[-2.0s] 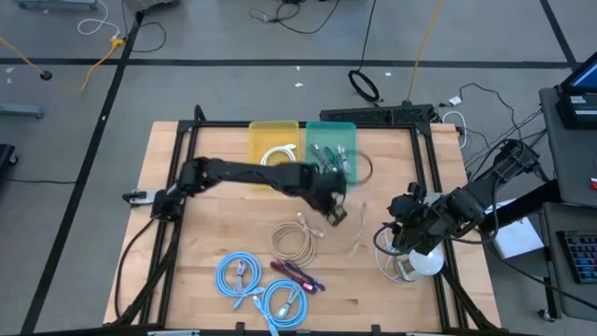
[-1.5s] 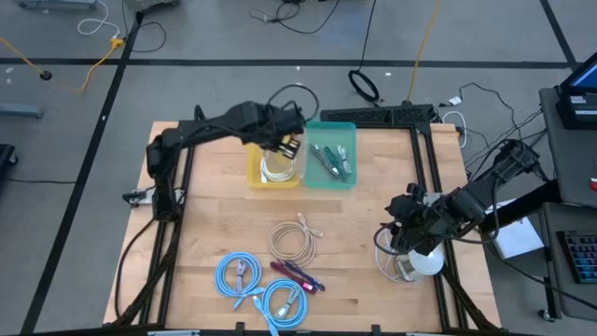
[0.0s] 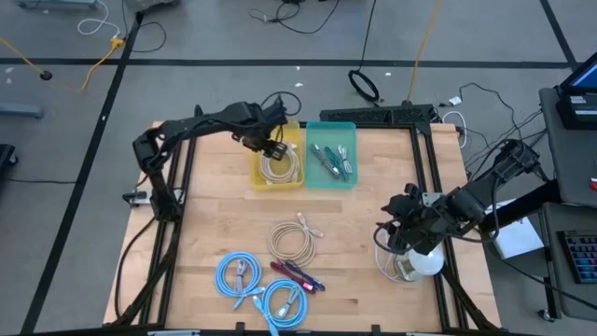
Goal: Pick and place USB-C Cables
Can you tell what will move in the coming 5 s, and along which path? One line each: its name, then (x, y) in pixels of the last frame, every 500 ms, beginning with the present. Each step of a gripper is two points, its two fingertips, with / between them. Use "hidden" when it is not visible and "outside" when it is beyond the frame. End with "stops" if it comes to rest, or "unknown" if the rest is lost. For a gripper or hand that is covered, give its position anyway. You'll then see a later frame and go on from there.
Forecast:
navy bundled cable: (304, 275) (304, 275) (304, 275) (304, 275) (304, 275) (304, 275) (304, 275) (304, 275) (304, 275) (303, 275) (308, 204)
robot's left gripper: (260, 151)/(269, 156) (314, 190)/(312, 194) (292, 231)/(293, 236) (257, 218)/(259, 222) (244, 211)/(246, 216) (239, 224)/(241, 229) (230, 235)/(232, 239) stops
robot's right gripper: (376, 223)/(381, 210) (371, 218)/(376, 205) (332, 180)/(334, 168) (336, 244)/(333, 228) (310, 268)/(312, 253) (303, 277)/(305, 264) (301, 273)/(304, 260) (303, 279)/(306, 267) (308, 281)/(311, 269) (310, 279)/(311, 274) (296, 249)/(296, 249)

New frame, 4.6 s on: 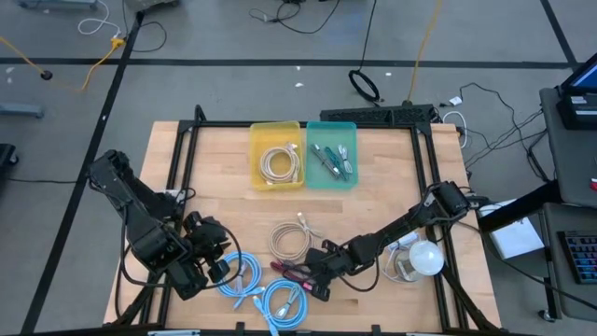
navy bundled cable: (303, 274) (309, 186) (322, 118) (351, 133) (338, 148) hidden hidden hidden (315, 165) stops
robot's left gripper: (227, 238)/(230, 242) (230, 238)/(233, 242) (233, 241)/(235, 245) (234, 238)/(237, 241) (236, 233)/(239, 237) (236, 242)/(238, 246) (235, 244)/(237, 248) (234, 245)/(237, 248) (246, 236)/(248, 240) (259, 232)/(261, 236) (250, 230)/(252, 233)
robot's right gripper: (310, 277)/(311, 275) (294, 227)/(294, 227) (318, 125)/(318, 125) (362, 137)/(362, 137) (345, 163)/(345, 163) (324, 167)/(324, 167) (320, 167)/(320, 167) (311, 166)/(316, 165) (292, 155)/(292, 151) (347, 239)/(341, 218) (339, 246)/(339, 228)

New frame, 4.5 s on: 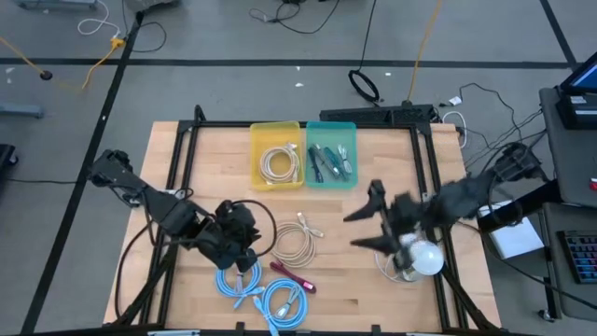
beige coiled cable: (294, 242) (294, 242) (294, 242) (293, 235) (291, 203) (283, 157) (279, 155) stops
robot's left gripper: (259, 232)/(261, 236) (250, 230)/(252, 233) (258, 218)/(260, 233) (278, 220)/(286, 232) (280, 227)/(281, 228) (258, 151)/(259, 151) (260, 146)/(261, 146) (252, 149)/(255, 150) (259, 138)/(264, 139) (265, 207)/(263, 210) (243, 272)/(246, 276)
robot's right gripper: (347, 239)/(341, 218) (339, 246)/(339, 228) (342, 244)/(342, 226) (341, 244)/(343, 226) (333, 232)/(339, 216) (314, 229)/(322, 214) (324, 221)/(330, 204) (340, 215)/(346, 196) (341, 214)/(346, 195) (341, 182)/(351, 167) (311, 146)/(317, 135)

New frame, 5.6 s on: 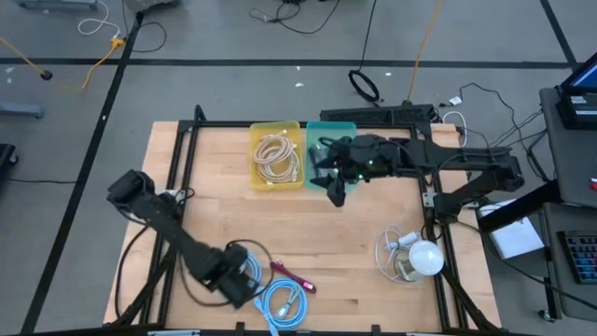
lavender bundled cable: hidden (241, 276) (247, 254) (267, 214) (294, 198) (302, 192) (305, 194) (309, 197) (313, 200) (317, 203) hidden
light blue coiled cable: (239, 276) (239, 276) (243, 272) (248, 266) stops
robot's left gripper: (227, 275)/(237, 281) (231, 270)/(246, 278) (242, 272)/(242, 272) (254, 190)/(254, 191) (295, 198)/(295, 198) (304, 192)/(304, 193) (299, 192)/(299, 193) (304, 197)/(304, 198) (317, 204)/(318, 204) (313, 215)/(312, 217) (293, 237)/(294, 240)
robot's right gripper: (310, 180)/(315, 167) (314, 198)/(317, 184) (318, 197)/(320, 183) (308, 199)/(303, 193) (313, 190)/(306, 185) (312, 195)/(305, 189) (311, 198)/(305, 192) (310, 198)/(304, 191) (309, 197)/(305, 192) (310, 195)/(309, 193) (351, 131)/(352, 131)

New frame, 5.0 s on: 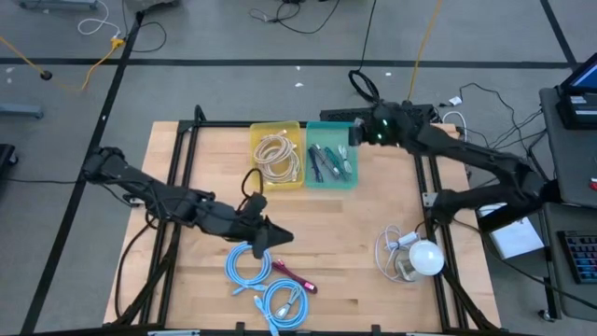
light blue coiled cable: (248, 266) (248, 266) (248, 266) (248, 266) (248, 266) (248, 266) (249, 258) (265, 206) (275, 149) (278, 163) (277, 160)
robot's left gripper: (293, 237)/(294, 240) (289, 240)/(290, 243) (287, 238)/(289, 241) (275, 258)/(275, 263) (253, 243)/(251, 248) (246, 242)/(243, 257) (242, 251)/(242, 252) (248, 180)/(249, 181) (258, 143)/(258, 143) (266, 159)/(266, 159) (263, 151)/(264, 151)
robot's right gripper: (351, 131)/(352, 131) (339, 157)/(340, 156) (330, 156)/(340, 151) (345, 191)/(340, 181) (350, 229)/(352, 216) (339, 242)/(341, 229) (337, 241)/(338, 227) (334, 236)/(335, 223) (329, 241)/(331, 227) stops

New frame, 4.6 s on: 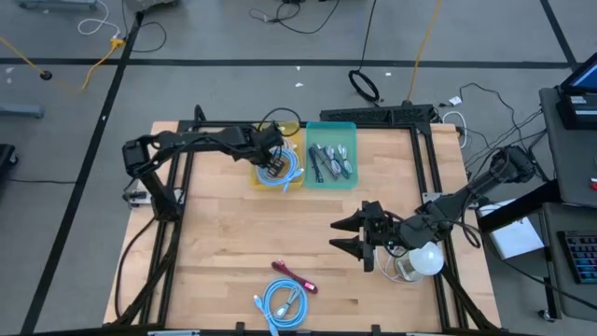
maroon bundled cable: (295, 277) (295, 277) (295, 277) (295, 277) (295, 277) (295, 277) (295, 277) (295, 277) (286, 252) (294, 194) (301, 143)
robot's left gripper: (266, 159)/(266, 159) (263, 151)/(263, 151) (266, 158)/(267, 158) (262, 140)/(264, 141) (258, 205)/(258, 208) (246, 248)/(247, 252) (246, 264)/(247, 268) (239, 268)/(241, 272) (238, 269)/(239, 273) (240, 267)/(241, 270) (239, 271)/(240, 275)
robot's right gripper: (329, 241)/(331, 227) (330, 243)/(330, 229) (330, 243)/(330, 228) (330, 243)/(330, 228) (327, 247)/(328, 233) (307, 275)/(311, 263) (294, 280)/(297, 265) (296, 282)/(299, 268) (293, 257)/(293, 256) (328, 132)/(329, 131) (315, 155)/(316, 155)

